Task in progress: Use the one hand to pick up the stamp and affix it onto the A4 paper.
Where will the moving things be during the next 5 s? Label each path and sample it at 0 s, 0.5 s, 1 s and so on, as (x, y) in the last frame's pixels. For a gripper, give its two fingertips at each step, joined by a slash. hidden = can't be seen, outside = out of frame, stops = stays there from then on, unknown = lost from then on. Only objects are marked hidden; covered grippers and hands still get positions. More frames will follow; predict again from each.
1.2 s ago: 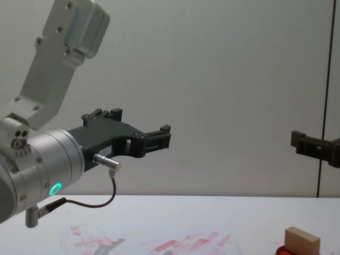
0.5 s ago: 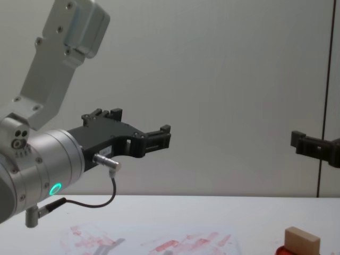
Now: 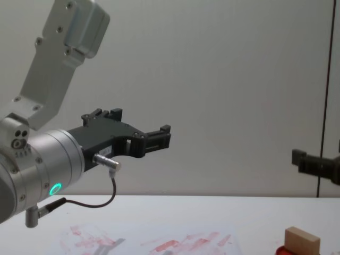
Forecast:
wooden block stamp: (302, 243) (302, 243) (302, 243) (301, 240) (299, 236) (298, 233) (271, 226) (249, 221) hidden hidden hidden
robot's right gripper: (293, 157)/(337, 146) (292, 191)/(333, 177) (290, 220)/(328, 204) (287, 236)/(318, 223) (293, 241)/(307, 235) (291, 231)/(300, 228) (264, 206)/(272, 202) (239, 226)/(248, 221) (228, 253)/(237, 247) outside outside

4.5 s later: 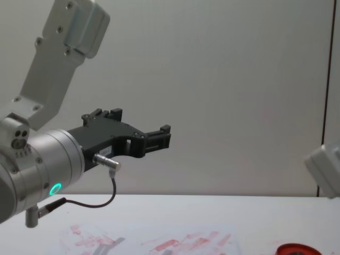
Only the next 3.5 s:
wooden block stamp: hidden hidden hidden hidden (283, 214) (300, 227) (301, 238) (301, 242)
robot's right gripper: outside outside outside (247, 219)/(255, 214) (279, 210)/(288, 206) (294, 225)/(302, 221) (292, 240)/(304, 233) (281, 234)/(310, 221)

